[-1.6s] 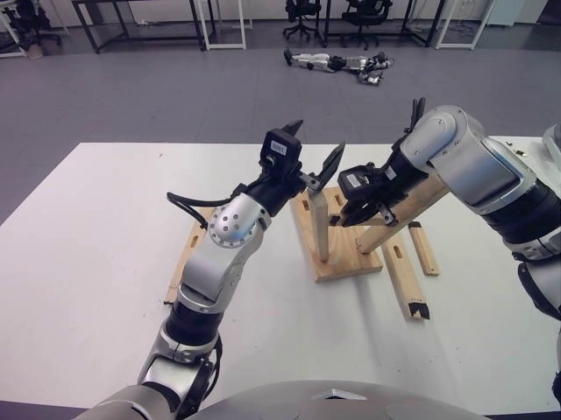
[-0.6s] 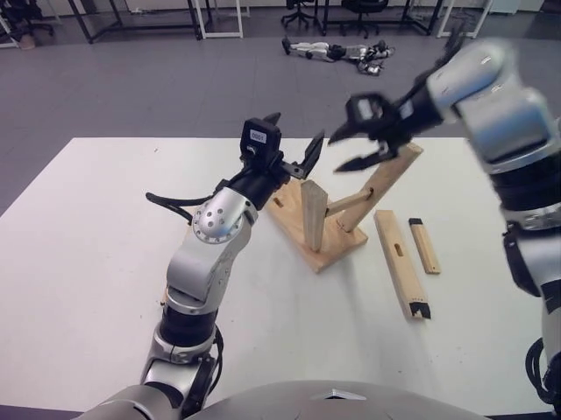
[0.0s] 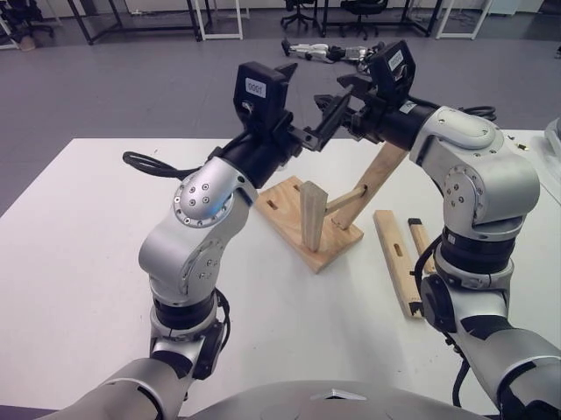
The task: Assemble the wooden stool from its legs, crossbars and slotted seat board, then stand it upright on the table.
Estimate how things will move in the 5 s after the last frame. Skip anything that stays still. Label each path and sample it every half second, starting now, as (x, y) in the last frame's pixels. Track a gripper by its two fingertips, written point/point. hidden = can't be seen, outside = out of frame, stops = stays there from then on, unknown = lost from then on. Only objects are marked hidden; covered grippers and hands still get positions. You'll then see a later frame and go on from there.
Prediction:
slotted wooden seat board with two legs attached: (327, 213) (327, 215) (328, 215) (324, 208) (306, 206) (294, 214) (306, 216) (315, 221) (317, 223) (311, 240) (305, 263)
left gripper: (297, 63)/(352, 86) (296, 100)/(344, 124) (292, 126)/(335, 152) (272, 111)/(314, 141) (224, 127)/(265, 154) (190, 156)/(234, 170) (197, 157)/(243, 164) (198, 147)/(240, 155) (201, 143)/(241, 150) (194, 174)/(228, 190) (193, 219)/(217, 248)
right gripper: (337, 79)/(314, 96) (323, 136)/(305, 155) (330, 157)/(312, 177) (400, 72)/(375, 92) (389, 134)/(374, 149) (384, 148)/(362, 166) (433, 130)/(391, 144) (381, 156)/(343, 169) (378, 82)/(344, 105) (375, 94)/(352, 123) (333, 204)/(327, 232)

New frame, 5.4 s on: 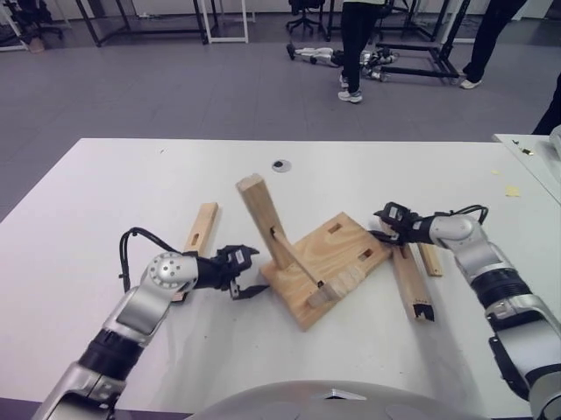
slotted wooden seat board with two legs attached: (314, 259) (281, 228) (297, 226) (321, 222) stops
short wooden crossbar with black tip: (428, 249) (424, 245) (427, 249) (425, 247) (424, 234) (444, 142) (402, 121) (345, 118) (319, 86) (295, 96) (273, 110)
left gripper: (259, 252)/(269, 286) (241, 171)/(267, 193) (248, 221)/(263, 252) (239, 205)/(257, 234) (255, 195)/(275, 227) (308, 96)/(331, 147) (297, 60)/(317, 98) (269, 39)/(286, 59) (258, 47)/(270, 47) (273, 57)/(285, 55) (253, 76)/(263, 75)
right gripper: (373, 213)/(367, 231) (359, 235)/(356, 259) (371, 223)/(363, 239) (445, 223)/(422, 228) (433, 233)/(412, 237) (453, 137)/(441, 153) (411, 113)/(401, 134) (352, 108)/(345, 131) (335, 87)/(316, 106) (313, 96)/(295, 117) (311, 113)/(289, 141)

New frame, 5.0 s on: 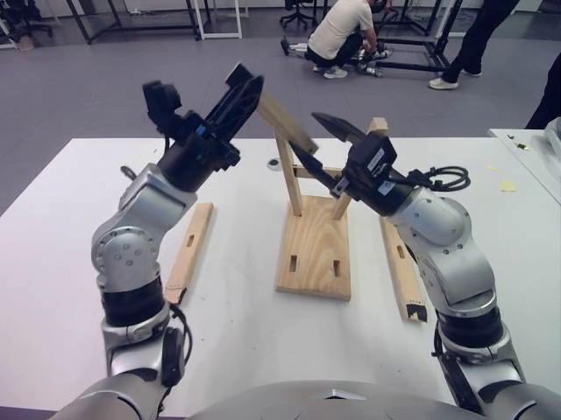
short wooden crossbar with black tip: (273, 110) (181, 202) (164, 223) (172, 222) (176, 222) (177, 222) (177, 216) (194, 137) (232, 39) (277, 71) (323, 147)
slotted wooden leg with thin black tape: (189, 254) (189, 254) (189, 254) (186, 252) (186, 252) (186, 252) (189, 245) (221, 165) (280, 72) (320, 101) (364, 161)
left gripper: (253, 76)/(263, 75) (158, 180)/(168, 180) (143, 203)/(154, 204) (156, 199)/(167, 203) (168, 231)/(186, 229) (171, 242)/(197, 242) (171, 250)/(200, 254) (191, 184)/(220, 193) (238, 103)/(267, 121) (266, 128)/(289, 150) (254, 174)/(276, 195)
right gripper: (311, 113)/(289, 141) (349, 163)/(324, 185) (354, 180)/(328, 200) (356, 181)/(330, 202) (355, 186)/(330, 207) (352, 186)/(327, 207) (353, 184)/(326, 203) (351, 108)/(328, 118) (344, 3)/(328, 3) (365, 24)/(349, 23) (411, 104)/(394, 100)

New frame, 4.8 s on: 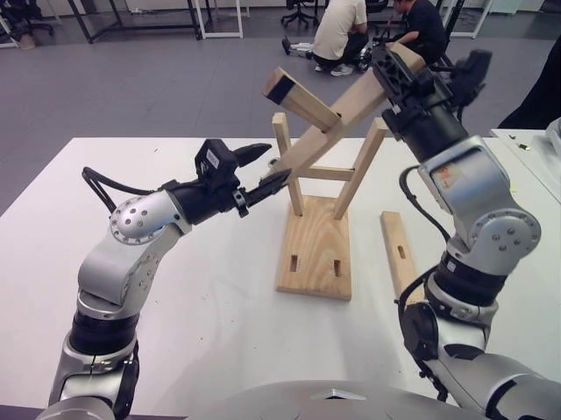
slotted wooden seat board with two legs attached: (320, 221) (319, 222) (319, 220) (324, 217) (328, 214) stops
short wooden crossbar with black tip: (302, 100) (355, 218) (351, 220) (353, 216) (354, 214) (347, 219) (339, 228) (337, 229) (340, 228) stops
slotted wooden leg with thin black tape: (341, 117) (399, 228) (397, 227) (403, 216) (406, 211) (399, 217) (390, 221) (387, 220) (391, 218) stops
left gripper: (272, 145)/(292, 170) (227, 217)/(252, 234) (251, 249)/(279, 271) (255, 240)/(282, 262) (257, 231)/(284, 253) (254, 225)/(281, 247) (252, 218)/(281, 239) (250, 211)/(280, 230) (241, 204)/(273, 220) (216, 169)/(249, 178) (211, 152)/(244, 159)
right gripper: (391, 48)/(374, 47) (440, 187)/(422, 178) (437, 185)/(419, 177) (441, 174)/(422, 166) (442, 169)/(422, 160) (432, 172)/(412, 165) (420, 183)/(395, 177) (415, 183)/(390, 177) (424, 164)/(388, 166) (436, 194)/(399, 195) (425, 237)/(390, 237)

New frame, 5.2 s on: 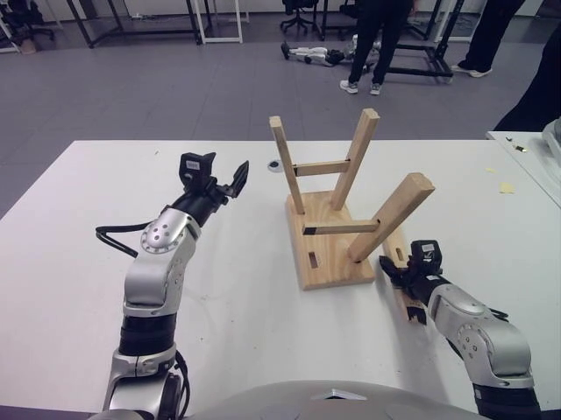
slotted wooden seat board with two legs attached: (328, 213) (328, 213) (328, 213) (328, 213) (328, 213) (323, 212) (313, 208) (311, 209) (310, 209) (310, 205) (316, 202)
short wooden crossbar with black tip: (341, 228) (341, 228) (341, 228) (341, 228) (341, 228) (329, 225) (305, 219) (304, 219) (303, 220) (306, 211) (312, 209)
slotted wooden leg with thin black tape: (392, 217) (392, 217) (392, 217) (392, 217) (393, 217) (381, 217) (355, 217) (353, 218) (352, 219) (355, 209) (361, 207)
slotted wooden leg with wide black tape: (403, 269) (415, 168) (372, 60) (339, 70) (302, 100) (252, 167) (247, 215) (253, 212) (259, 209) (266, 202) (274, 199)
left gripper: (216, 152)/(248, 160) (242, 56)/(272, 61) (302, 0)/(322, 0) (308, 0)/(328, 0) (277, 37)/(293, 36) (227, 123)/(239, 120) (217, 180)/(230, 179) (224, 176)/(242, 175) (231, 171)/(254, 171) (241, 163)/(264, 162) (253, 166)/(279, 165)
right gripper: (414, 255)/(380, 255) (429, 153)/(397, 165) (393, 46)/(353, 75) (363, 63)/(324, 97) (414, 49)/(362, 89) (457, 97)/(401, 129) (374, 243)/(343, 257) (386, 229)/(352, 240) (397, 214)/(362, 223) (360, 90)/(309, 130) (322, 155)/(303, 193)

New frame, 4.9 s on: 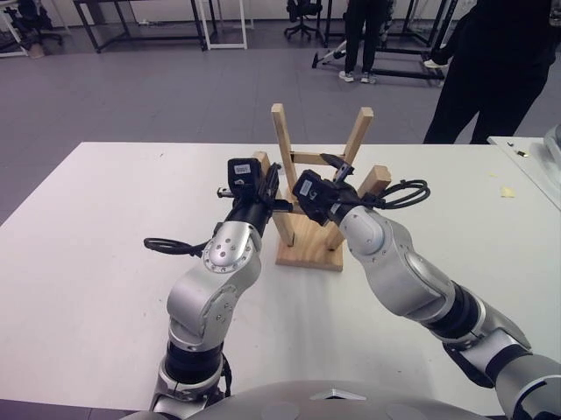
slotted wooden seat board with two legs attached: (315, 202) (320, 201) (318, 200) (317, 201) (315, 202) (310, 221) (319, 227) (332, 230) (334, 236) (328, 246) (328, 256)
short wooden crossbar with black tip: (310, 209) (316, 208) (319, 209) (316, 211) (305, 211) (255, 218) (253, 216) (264, 211) (271, 213) (272, 222) (267, 234)
slotted wooden leg with thin black tape: (360, 207) (365, 207) (365, 205) (363, 206) (349, 211) (283, 242) (267, 244) (264, 239) (265, 220) (266, 196) (261, 207)
slotted wooden leg with wide black tape: (273, 199) (278, 198) (276, 196) (274, 198) (266, 196) (231, 193) (240, 188) (259, 182) (271, 201) (273, 237) (269, 248)
left gripper: (252, 165)/(276, 163) (260, 171)/(293, 174) (234, 21)/(290, 30) (258, 107)/(294, 114) (174, 137)/(210, 134) (180, 233)/(217, 234) (196, 253)/(231, 260) (214, 255)/(248, 267) (218, 247)/(248, 265) (221, 241)/(242, 270) (242, 263)/(252, 308)
right gripper: (321, 155)/(302, 193) (325, 153)/(306, 192) (407, 23)/(347, 68) (393, 125)/(354, 145) (397, 155)/(366, 180) (409, 155)/(379, 173) (408, 188)/(379, 207) (403, 229)/(376, 252) (407, 240)/(384, 268) (404, 239)/(387, 274) (372, 260)/(367, 299)

